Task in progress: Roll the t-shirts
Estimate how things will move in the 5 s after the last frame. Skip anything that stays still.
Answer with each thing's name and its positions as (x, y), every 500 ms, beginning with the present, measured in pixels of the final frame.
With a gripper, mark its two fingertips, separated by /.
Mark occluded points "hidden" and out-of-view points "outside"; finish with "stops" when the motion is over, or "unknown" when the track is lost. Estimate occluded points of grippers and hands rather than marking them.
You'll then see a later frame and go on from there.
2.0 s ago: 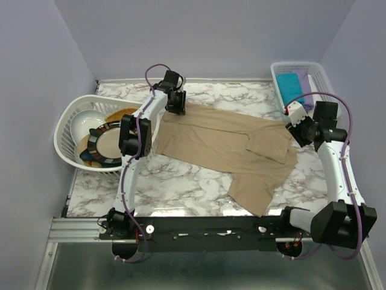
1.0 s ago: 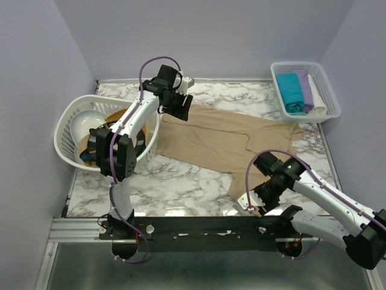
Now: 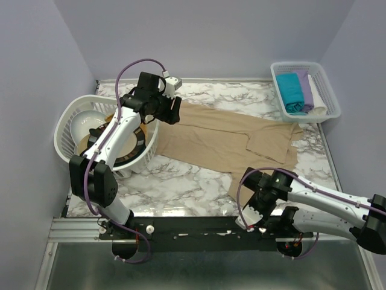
robot's left gripper: (168, 114)/(179, 119) (166, 118)/(177, 123) (164, 118)/(175, 122) (164, 116)/(175, 120) (165, 116)/(176, 120) (166, 113)/(175, 121) (163, 137)/(163, 148) (182, 144)/(181, 152) (205, 146)/(205, 146) (222, 156)/(222, 156) (204, 159)/(205, 163)
robot's right gripper: (262, 212)/(254, 206) (261, 214)/(253, 211) (264, 217)/(257, 216) (262, 217)/(256, 216) (257, 216)/(257, 216) (250, 210)/(250, 210) (253, 205)/(253, 205) (257, 204)/(257, 204) (260, 204)/(260, 204) (262, 202)/(262, 202) (264, 199)/(264, 199)

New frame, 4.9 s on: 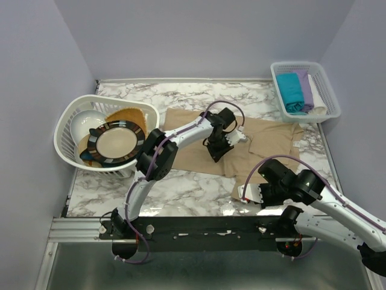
tan t-shirt: (233, 150) (233, 150) (233, 150) (233, 150) (233, 150) (233, 147) (234, 147) (239, 145) stops
robot's left gripper: (216, 160)/(217, 161) (165, 165)/(164, 172) (159, 160)/(158, 167) (156, 163)/(154, 169) (155, 164)/(155, 164) (160, 154)/(160, 154) (160, 152)/(160, 152) (165, 127)/(165, 127) (166, 123)/(166, 123) (165, 125)/(165, 125) (165, 126)/(165, 126)
robot's right gripper: (264, 199)/(264, 199) (265, 199)/(265, 199) (265, 199)/(265, 199) (265, 199)/(265, 199) (268, 196)/(268, 196) (279, 184)/(279, 184) (284, 181)/(284, 181) (286, 182)/(286, 182) (286, 181)/(286, 181) (271, 172)/(271, 172) (266, 160)/(266, 160)

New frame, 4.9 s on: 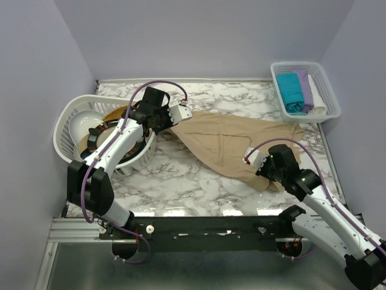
tan t-shirt: (241, 145) (235, 140) (238, 143) (238, 142) (238, 140) (238, 139) (238, 138) stops
robot's left gripper: (165, 125)/(165, 125) (164, 127)/(164, 127) (164, 130)/(164, 130) (168, 135)/(168, 135) (168, 127)/(168, 127) (166, 120)/(166, 120) (167, 118)/(167, 118) (165, 120)/(165, 120) (162, 121)/(162, 121) stops
robot's right gripper: (265, 166)/(265, 166) (265, 145)/(265, 145) (280, 164)/(280, 164) (290, 157)/(290, 157) (294, 140)/(294, 140) (293, 135)/(293, 135) (295, 125)/(295, 125) (293, 119)/(293, 119) (291, 116)/(291, 116) (290, 109)/(290, 109) (289, 112)/(289, 112)

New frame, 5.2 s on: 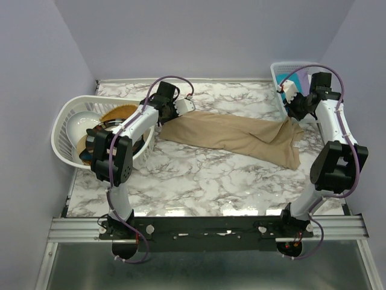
tan t-shirt: (238, 135) (236, 136) (233, 148) (230, 156) (232, 156) (232, 155) stops
robot's left gripper: (162, 118)/(162, 118) (165, 140)/(165, 140) (160, 155)/(160, 155) (145, 175)/(145, 175) (150, 169)/(150, 169) (149, 165)/(149, 165) (152, 154)/(152, 154) (157, 146)/(157, 146) (159, 143)/(159, 143) (151, 169)/(151, 169) (152, 164)/(152, 164)
robot's right gripper: (288, 115)/(288, 115) (290, 135)/(290, 135) (293, 164)/(293, 164) (300, 176)/(300, 176) (308, 161)/(308, 161) (305, 152)/(305, 152) (296, 143)/(296, 143) (297, 140)/(297, 140) (292, 138)/(292, 138) (292, 133)/(292, 133) (286, 130)/(286, 130)

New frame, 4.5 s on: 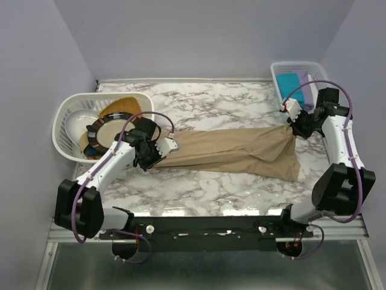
tan t-shirt: (232, 152) (231, 152) (230, 152) (229, 153) (222, 161) (223, 164) (225, 164) (227, 162) (228, 160) stops
robot's left gripper: (151, 167)/(151, 167) (153, 165)/(153, 165) (153, 159)/(153, 159) (153, 176)/(153, 176) (147, 191)/(147, 191) (144, 193)/(144, 193) (148, 177)/(148, 177) (150, 168)/(150, 168) (147, 168)/(147, 168) (147, 167)/(147, 167) (148, 163)/(148, 163)
robot's right gripper: (293, 133)/(293, 133) (286, 130)/(286, 130) (285, 131)/(285, 131) (286, 158)/(286, 158) (291, 180)/(291, 180) (292, 180)/(292, 180) (289, 172)/(289, 172) (287, 155)/(287, 155) (287, 148)/(287, 148) (285, 146)/(285, 146) (283, 144)/(283, 144)

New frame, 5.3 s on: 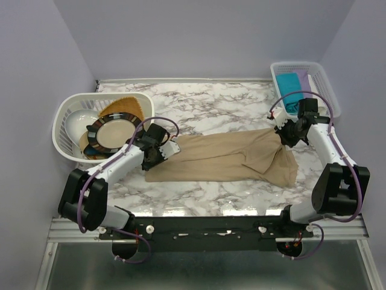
robot's left gripper: (146, 161)/(148, 166) (156, 169)/(156, 169) (155, 174)/(155, 174) (153, 173)/(153, 173) (153, 172)/(153, 172) (153, 171)/(153, 171) (153, 171)/(153, 171) (152, 170)/(152, 170) (152, 167)/(152, 167) stops
robot's right gripper: (282, 142)/(282, 142) (279, 142)/(279, 142) (278, 135)/(278, 135) (274, 137)/(281, 128) (280, 174)/(288, 161) (282, 180)/(287, 169) (285, 176)/(286, 173) (290, 169)/(290, 169) (290, 167)/(291, 164) (291, 144)/(292, 139) (261, 151)/(261, 144)

